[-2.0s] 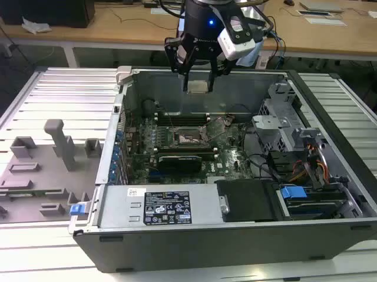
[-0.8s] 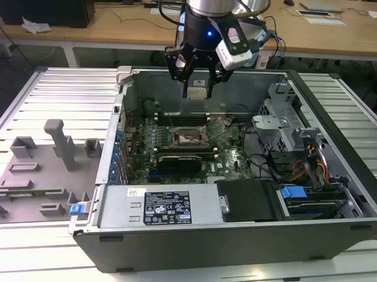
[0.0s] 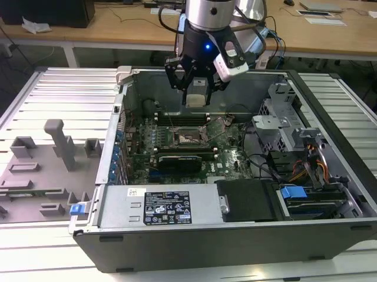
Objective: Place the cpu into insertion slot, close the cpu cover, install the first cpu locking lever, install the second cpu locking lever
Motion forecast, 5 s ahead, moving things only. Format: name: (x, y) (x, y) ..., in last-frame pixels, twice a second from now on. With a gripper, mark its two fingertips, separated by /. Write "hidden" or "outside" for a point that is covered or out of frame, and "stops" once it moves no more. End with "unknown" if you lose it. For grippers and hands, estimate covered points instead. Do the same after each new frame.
silver CPU chip: (196, 100) (195, 104) (195, 107) (194, 111) (194, 114) (194, 115) (194, 116) (194, 117) (194, 118) (195, 119) (195, 121)
gripper: (206, 102)/(186, 102) (205, 106)/(186, 105) (204, 110)/(185, 109) (203, 113)/(185, 113) (203, 116)/(185, 115) (204, 117)/(185, 115) (204, 119)/(186, 115) (205, 121)/(188, 115) (205, 122)/(188, 115) (205, 124)/(190, 116) (205, 126)/(191, 117)

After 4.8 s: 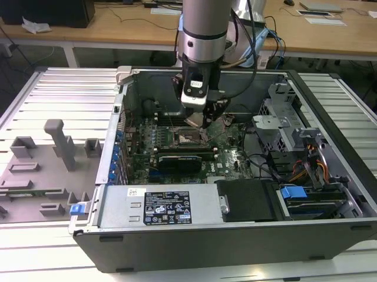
silver CPU chip: (195, 120) (196, 122) (196, 124) (197, 125) (197, 126) (197, 128) (197, 129) stops
gripper: (205, 125)/(190, 116) (205, 129)/(192, 119) (204, 130)/(194, 119) (204, 132)/(195, 120) (203, 134)/(197, 121) (202, 135)/(198, 122) (202, 136)/(198, 123) stops

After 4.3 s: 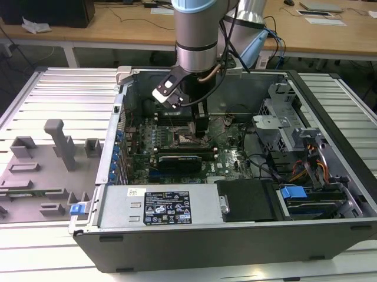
silver CPU chip: (197, 129) (195, 129) (194, 130) (192, 130) (191, 131) (190, 132) (189, 133) stops
gripper: (200, 135)/(198, 123) (199, 136)/(197, 124) (198, 137)/(196, 124) (195, 137)/(193, 125) (193, 137)/(191, 125) (192, 137)/(190, 125) (191, 138)/(189, 126) (190, 140)/(188, 128) stops

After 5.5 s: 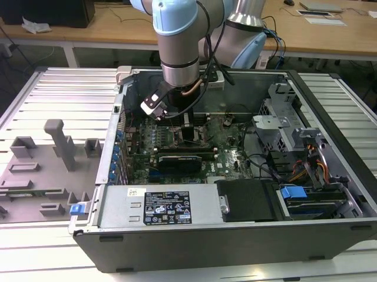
gripper: (189, 143)/(188, 131) (189, 143)/(188, 131) (189, 143)/(188, 131) (189, 143)/(188, 131) (189, 143)/(188, 129) (190, 141)/(188, 127) (190, 141)/(188, 127) (189, 137)/(189, 132) (189, 135)/(189, 135) stops

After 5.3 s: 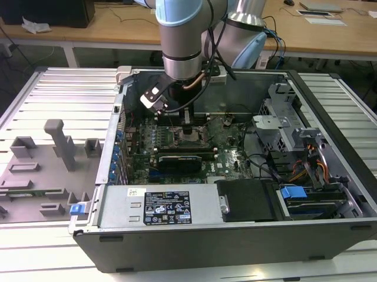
gripper: (188, 133)/(188, 132) (187, 133)/(187, 133) (191, 133)/(191, 133) (191, 129)/(191, 129) (192, 124)/(192, 124) (192, 123)/(192, 123) (192, 123)/(192, 123) (192, 123)/(192, 123) (194, 123)/(194, 123) (194, 121)/(194, 121) (198, 121)/(198, 121)

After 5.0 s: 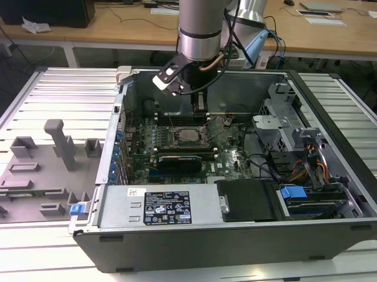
gripper: (198, 121)/(198, 121) (203, 121)/(203, 121) (203, 120)/(203, 119) (210, 120)/(210, 120) (218, 120)/(218, 120) (227, 120)/(227, 120) (230, 120)/(230, 120) (233, 121)/(233, 121) (231, 125)/(231, 125) (231, 125)/(231, 125) (228, 125)/(228, 125)

